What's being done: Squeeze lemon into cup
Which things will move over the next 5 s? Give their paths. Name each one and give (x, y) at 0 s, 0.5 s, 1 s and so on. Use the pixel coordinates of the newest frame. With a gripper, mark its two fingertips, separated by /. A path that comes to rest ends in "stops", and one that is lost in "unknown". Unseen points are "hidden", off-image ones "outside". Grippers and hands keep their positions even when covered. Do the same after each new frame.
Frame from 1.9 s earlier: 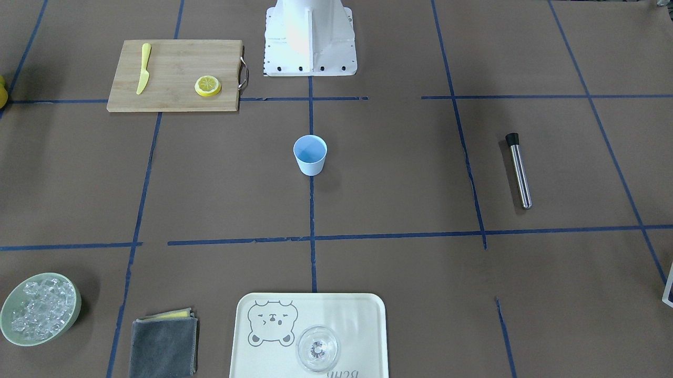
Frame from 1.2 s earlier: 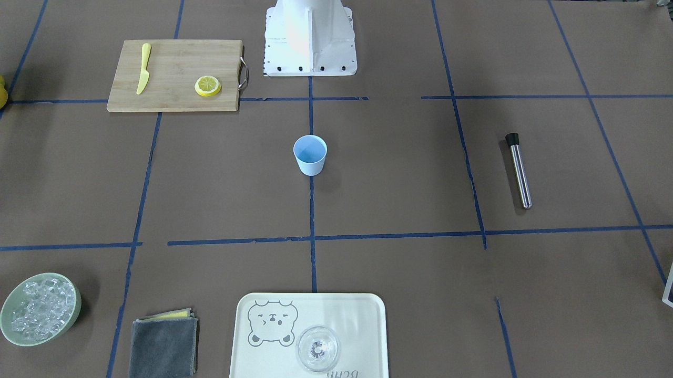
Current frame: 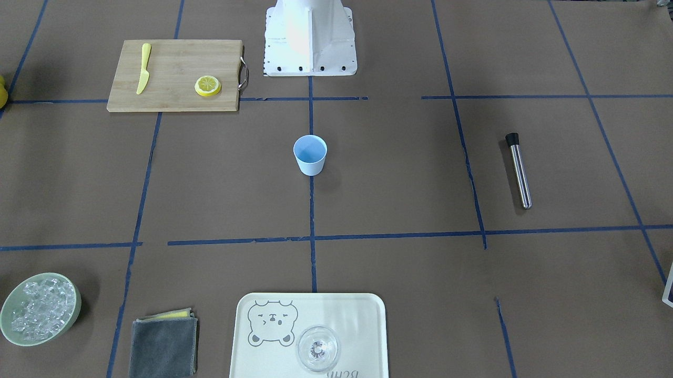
robot's right gripper: outside outside (92, 111)/(50, 123) (149, 105)/(110, 110) (186, 87)/(149, 89) (214, 87)/(180, 89) (220, 88)/(187, 90) (220, 87)/(187, 88) (224, 83)/(191, 85) stops

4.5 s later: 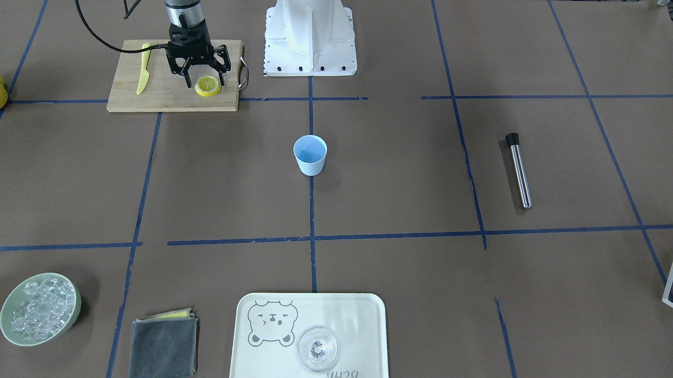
lemon slice: (208, 85) (208, 86) (207, 86) (208, 87) (208, 87) (217, 85) (227, 83) (240, 84) (280, 111) (305, 136) (312, 143)
robot's right gripper: (221, 84)/(191, 86) (222, 84)/(193, 86) (219, 86)/(196, 87) (219, 86)/(197, 88) (217, 87)/(200, 88) (217, 86)/(201, 87) (231, 81)/(215, 82) (259, 84)/(243, 84) (291, 110)/(274, 110) (321, 141)/(304, 140) (318, 147)/(301, 146)

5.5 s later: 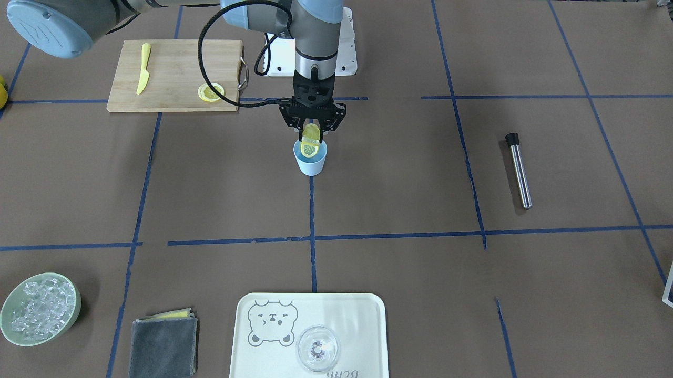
lemon slice: (310, 141) (310, 149) (309, 156) stops
robot's left gripper: outside outside outside outside outside outside (671, 168)/(628, 159) (599, 180)/(570, 178) (551, 192)/(525, 189) (534, 196)/(511, 194) (533, 196)/(512, 194)
robot's right gripper: (319, 140)/(302, 138) (324, 138)/(298, 136) (328, 135)/(291, 133) (282, 153)/(240, 156) (158, 190)/(107, 200) (37, 189)/outside outside outside stops

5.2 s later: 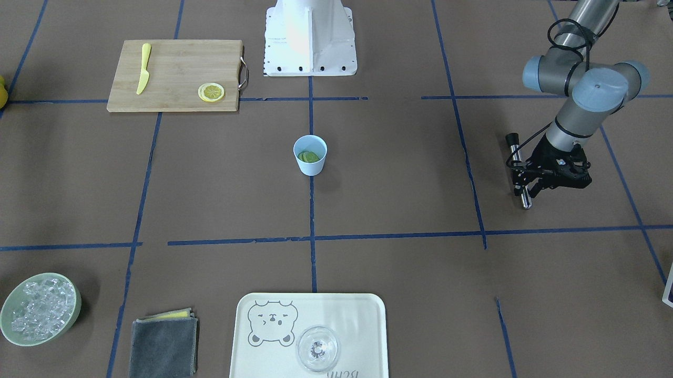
steel muddler with black tip: (518, 170) (521, 170) (501, 172) (461, 166) (407, 151) (352, 136) (319, 130) (308, 133) (305, 135) (302, 137) (300, 139)
robot's left gripper: (531, 197)/(514, 194) (527, 195)/(516, 194) (515, 194)/(504, 192) (461, 197)/(448, 190) (426, 172)/(413, 161) (344, 142)/(334, 130) (313, 135)/(304, 124) (297, 136)/(287, 125) (297, 147)/(288, 137) (295, 151)/(286, 142) (291, 140)/(282, 131)

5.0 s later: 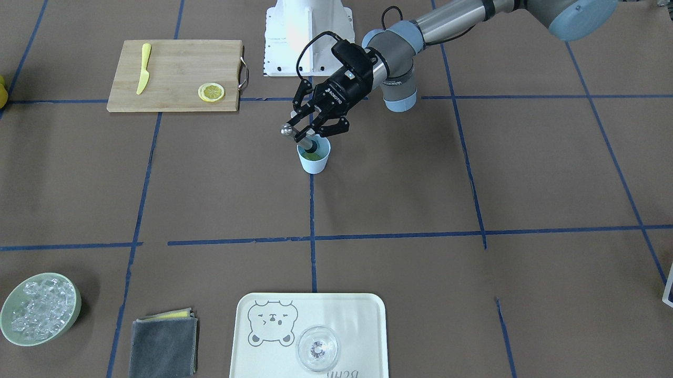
steel muddler with black tip: (300, 140) (304, 131) (327, 146) (393, 165) (464, 176) (508, 175) (516, 172) (522, 170) (518, 174) stops
robot's left gripper: (291, 141)/(282, 132) (300, 131)/(290, 120) (321, 159)/(311, 148) (383, 187)/(371, 180) (476, 205)/(464, 201) (524, 199)/(512, 197) (534, 195)/(522, 195) (533, 197)/(522, 198) (529, 201)/(518, 202) (535, 200)/(509, 203) (545, 194)/(505, 194)

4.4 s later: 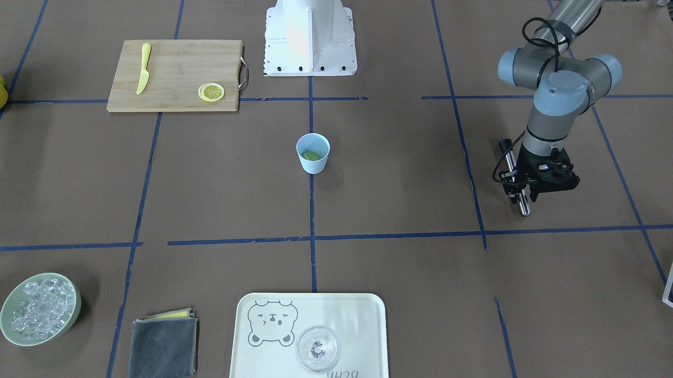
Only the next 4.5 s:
robot's left gripper: (532, 201)/(512, 203) (539, 195)/(501, 196) (635, 190)/(587, 185) outside outside outside outside stops

